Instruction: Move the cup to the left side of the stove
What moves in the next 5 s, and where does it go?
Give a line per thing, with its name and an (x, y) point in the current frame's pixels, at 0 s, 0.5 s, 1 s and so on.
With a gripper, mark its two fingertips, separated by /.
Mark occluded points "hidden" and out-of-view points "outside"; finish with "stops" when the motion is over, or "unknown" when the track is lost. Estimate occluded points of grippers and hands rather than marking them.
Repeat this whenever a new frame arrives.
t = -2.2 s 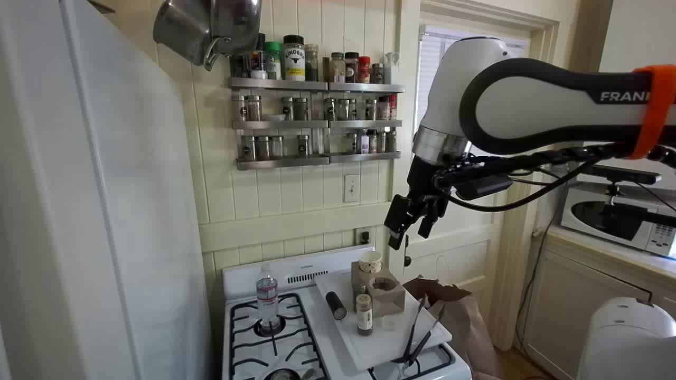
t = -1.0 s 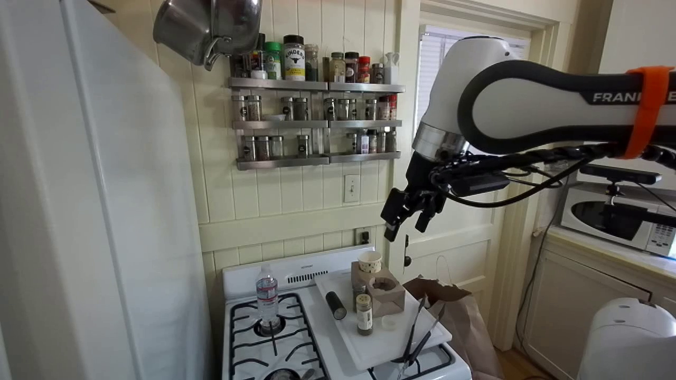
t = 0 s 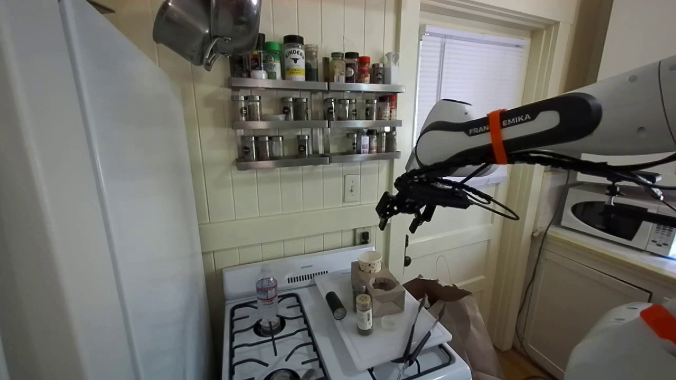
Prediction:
patterned paper cup: (370, 269) (370, 269) (370, 269) (370, 269) (370, 269) (370, 269) (369, 267) (368, 261) (366, 249) (356, 247) (345, 261)
gripper: (411, 232)/(383, 230) (408, 229)/(380, 223) (400, 237)/(373, 230) (401, 240)/(374, 232) (398, 260)/(373, 254) (393, 259)/(372, 255) (385, 262)/(378, 260) (380, 256)/(380, 256) (379, 243)/(378, 242) (372, 235)/(372, 235) (356, 260)/(355, 260)

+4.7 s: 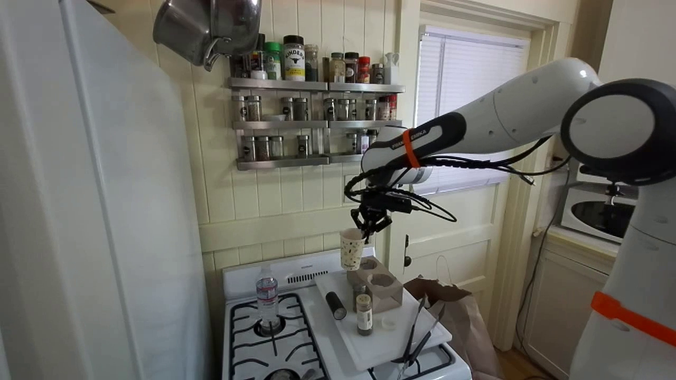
patterned paper cup: (352, 249) (341, 268) (321, 285) (300, 310) (292, 323) (286, 333) (274, 339) (259, 331) (264, 328) (273, 332) (277, 334)
gripper: (366, 241)/(365, 241) (354, 261)/(353, 261) (346, 264)/(345, 264) (313, 295)/(313, 295) (303, 311)/(303, 312) (301, 317)/(300, 318) (289, 323)/(288, 323) (274, 316)/(273, 317) (280, 314)/(279, 314) (288, 318)/(288, 318) (295, 319)/(294, 319)

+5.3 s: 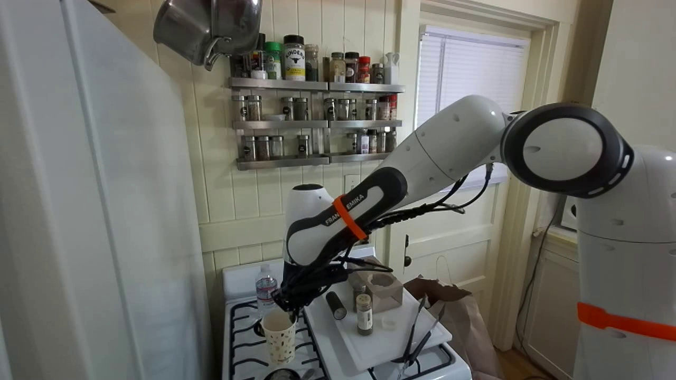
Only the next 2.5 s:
gripper: (295, 320)/(294, 320) (294, 322)/(293, 322) (292, 322)/(291, 322) (297, 322)/(287, 325) (305, 316)/(277, 326) (303, 311)/(271, 321)

